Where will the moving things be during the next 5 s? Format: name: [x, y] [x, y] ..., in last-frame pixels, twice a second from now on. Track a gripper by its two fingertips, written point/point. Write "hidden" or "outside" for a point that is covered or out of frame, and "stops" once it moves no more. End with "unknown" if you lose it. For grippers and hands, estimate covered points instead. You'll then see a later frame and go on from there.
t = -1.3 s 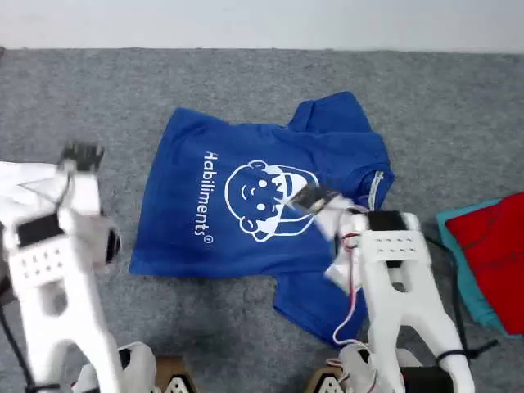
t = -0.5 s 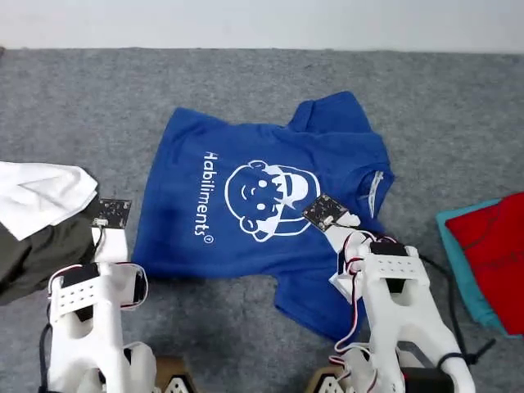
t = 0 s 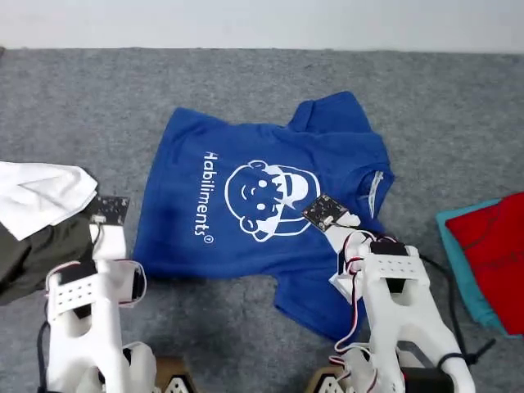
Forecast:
left gripper: [124, 282]/[109, 282] [117, 273]/[102, 273] [110, 264]/[95, 264] [103, 255]/[88, 255] [103, 255]/[88, 255] [103, 255]/[88, 255] [128, 266]/[111, 256] [145, 274]/[128, 259] [148, 275]/[134, 263] [147, 272]/[138, 264] [143, 260]/[139, 256]
right gripper: [357, 282]/[372, 267] [346, 304]/[358, 283] [334, 326]/[343, 300] [323, 347]/[329, 316] [321, 341]/[327, 313] [323, 329]/[329, 309] [324, 315]/[329, 303] [329, 299]/[332, 292] [337, 285]/[340, 279] [341, 278]/[346, 271] [341, 278]/[346, 271]

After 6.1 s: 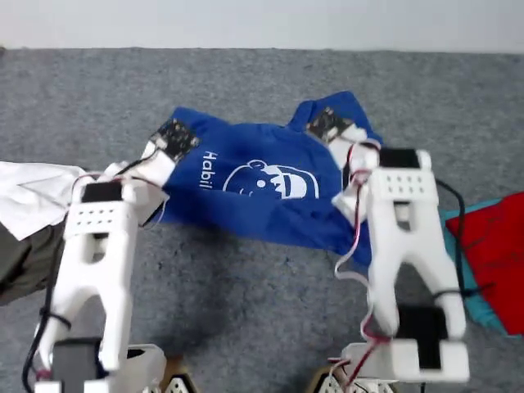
blue T-shirt: [280, 179] [281, 169] [282, 159] stops
left gripper: [151, 206]/[147, 202] [158, 172]/[154, 168] [166, 137]/[162, 135] [170, 126]/[161, 123] [163, 165]/[147, 157] [163, 188]/[144, 175] [176, 196]/[158, 177] [179, 193]/[167, 178] [174, 184]/[168, 177] [170, 182]/[160, 175] [165, 193]/[141, 186]
right gripper: [362, 207]/[367, 202] [364, 167]/[369, 163] [365, 127]/[371, 123] [364, 121]/[375, 116] [365, 156]/[383, 148] [357, 190]/[378, 178] [349, 205]/[371, 190] [348, 211]/[367, 196] [349, 212]/[360, 200] [351, 208]/[363, 197] [361, 199]/[378, 190]

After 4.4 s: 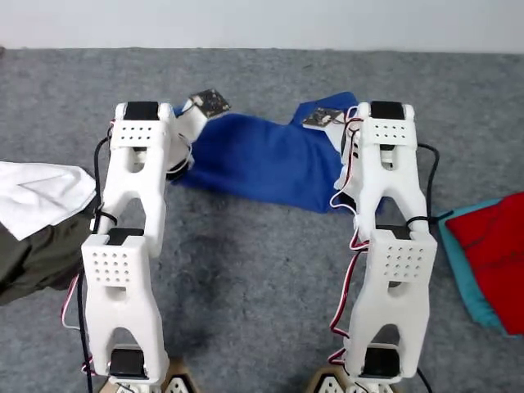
blue T-shirt: [282, 156] [282, 156] [282, 156] [281, 156] [282, 156] [282, 156] [281, 156] [279, 157] [279, 162] [280, 179] [281, 197]
left gripper: [170, 179]/[164, 172] [167, 192]/[144, 186] [157, 181]/[141, 173] [146, 166]/[141, 156] [161, 179]/[157, 160] [165, 183]/[161, 164] [166, 180]/[164, 168] [163, 180]/[161, 166] [157, 181]/[154, 165] [138, 190]/[131, 173] [119, 198]/[109, 180]
right gripper: [349, 210]/[360, 198] [360, 200]/[376, 191] [354, 201]/[374, 190] [346, 203]/[368, 190] [344, 202]/[367, 189] [341, 203]/[363, 190] [334, 216]/[352, 201] [336, 211]/[349, 199] [338, 211]/[347, 203] [343, 235]/[352, 227] [348, 259]/[358, 251]

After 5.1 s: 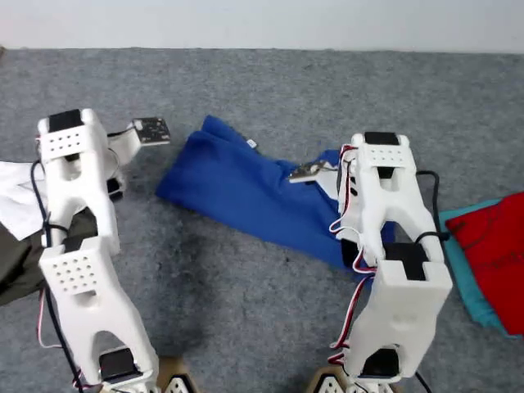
left gripper: [115, 200]/[105, 182] [128, 170]/[114, 161] [149, 158]/[135, 153] [128, 173]/[113, 169] [121, 178]/[106, 175] [126, 180]/[110, 176] [129, 183]/[113, 178] [130, 186]/[114, 180] [131, 188]/[115, 182] stops
right gripper: [349, 264]/[359, 255] [362, 219]/[382, 209] [357, 194]/[379, 183] [353, 178]/[374, 167] [358, 169]/[377, 158] [362, 163]/[376, 155] [362, 163]/[372, 156] [361, 166]/[369, 160] [361, 168]/[368, 163] [366, 168]/[372, 163] [368, 174]/[373, 170]

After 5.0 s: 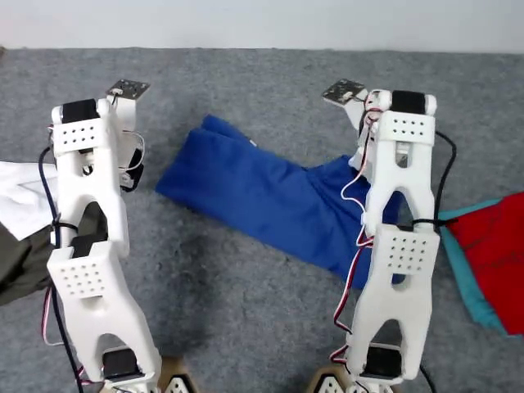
blue T-shirt: [286, 205] [276, 205] [274, 205] [273, 205] [274, 206] [274, 207] stops
left gripper: [131, 191]/[115, 184] [131, 191]/[115, 184] [131, 191]/[115, 184] [131, 191]/[115, 184] [130, 191]/[114, 184] [129, 192]/[113, 184] [129, 192]/[112, 185] [128, 192]/[112, 185] [128, 188]/[112, 183] [160, 180]/[134, 174] [183, 182]/[154, 173]
right gripper: [368, 174]/[373, 170] [336, 210]/[341, 205] [327, 219]/[332, 214] [310, 214]/[319, 206] [320, 214]/[334, 205] [330, 213]/[350, 203] [334, 219]/[354, 209] [338, 225]/[358, 215] [348, 232]/[368, 222] [358, 223]/[379, 214] [365, 218]/[387, 211]

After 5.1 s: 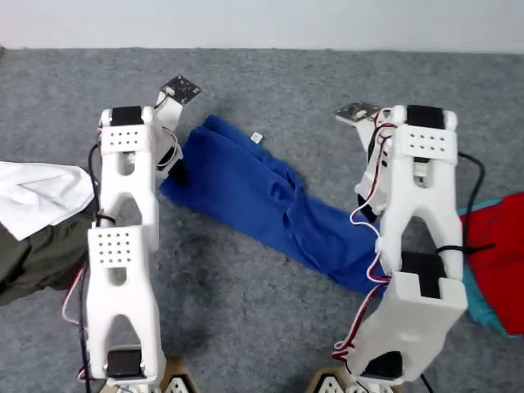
blue T-shirt: [278, 210] [281, 210] [282, 209] [302, 224] [315, 231] stops
left gripper: [183, 183]/[156, 174] [185, 181]/[174, 172] [183, 161]/[178, 156] [251, 214]/[249, 208] [314, 252]/[314, 245] [342, 260]/[338, 245] [309, 204]/[295, 189] [197, 152]/[168, 152] [108, 179]/[76, 185] [82, 197]/[49, 200] [82, 197]/[49, 201]
right gripper: [367, 219]/[389, 212] [376, 220]/[397, 214] [398, 224]/[418, 221] [430, 231]/[448, 230] [466, 244]/[483, 248] [478, 249]/[495, 254] [457, 241]/[476, 243] [364, 219]/[386, 212] [292, 227]/[309, 209] [277, 280]/[289, 252] [264, 284]/[276, 255]

